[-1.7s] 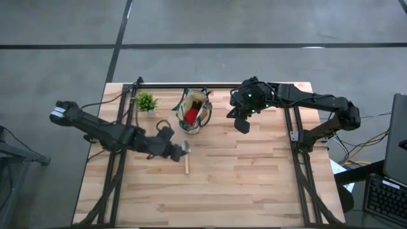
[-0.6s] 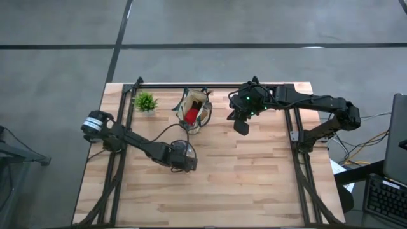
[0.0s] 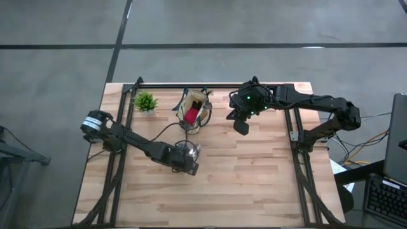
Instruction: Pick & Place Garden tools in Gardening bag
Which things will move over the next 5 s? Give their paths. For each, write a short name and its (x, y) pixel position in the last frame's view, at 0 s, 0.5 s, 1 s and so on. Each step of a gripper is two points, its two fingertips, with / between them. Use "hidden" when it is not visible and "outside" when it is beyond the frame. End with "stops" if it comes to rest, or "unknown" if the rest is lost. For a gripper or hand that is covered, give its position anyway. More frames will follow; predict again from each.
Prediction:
wooden-handled garden trowel: (193, 159) (209, 142) (206, 137) (201, 135) (202, 135) (204, 132) (204, 128) (205, 124) (201, 120) (198, 116) (202, 112)
robot's left gripper: (189, 167)/(191, 168) (207, 151)/(208, 152) (200, 137)/(199, 138) (199, 141)/(198, 142) (200, 143)/(198, 144) (201, 140)/(199, 141) (203, 133)/(202, 134) (205, 134)/(199, 137) (193, 125)/(191, 128) (181, 109)/(183, 111) (180, 107)/(183, 110)
robot's right gripper: (227, 119)/(227, 119) (225, 116)/(225, 115) (226, 110)/(223, 107) (216, 113)/(207, 107) (218, 112)/(205, 107) (214, 109)/(203, 104) (210, 107)/(209, 107) (209, 102)/(209, 102) (203, 104)/(203, 104) (203, 104)/(203, 104) (209, 102)/(209, 102)

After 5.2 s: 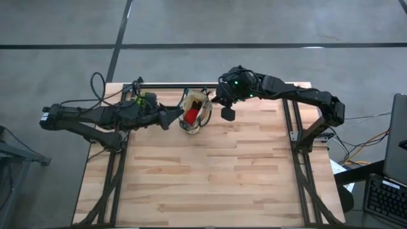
robot's left gripper: (180, 106)/(183, 109) (178, 104)/(182, 106) (178, 104)/(182, 107) (179, 105)/(183, 108) (177, 104)/(182, 106) (188, 108)/(188, 108) (171, 110)/(171, 111) (174, 119)/(174, 120) (167, 122)/(167, 123) (162, 123)/(162, 123) (162, 121)/(162, 122)
robot's right gripper: (212, 103)/(212, 103) (204, 105)/(204, 105) (202, 113)/(202, 113) (202, 115)/(202, 113) (206, 113)/(207, 106) (216, 109)/(216, 109) (240, 113)/(240, 113) (252, 120)/(252, 120) (262, 126)/(262, 126) (260, 130)/(260, 129) (257, 132)/(257, 131)

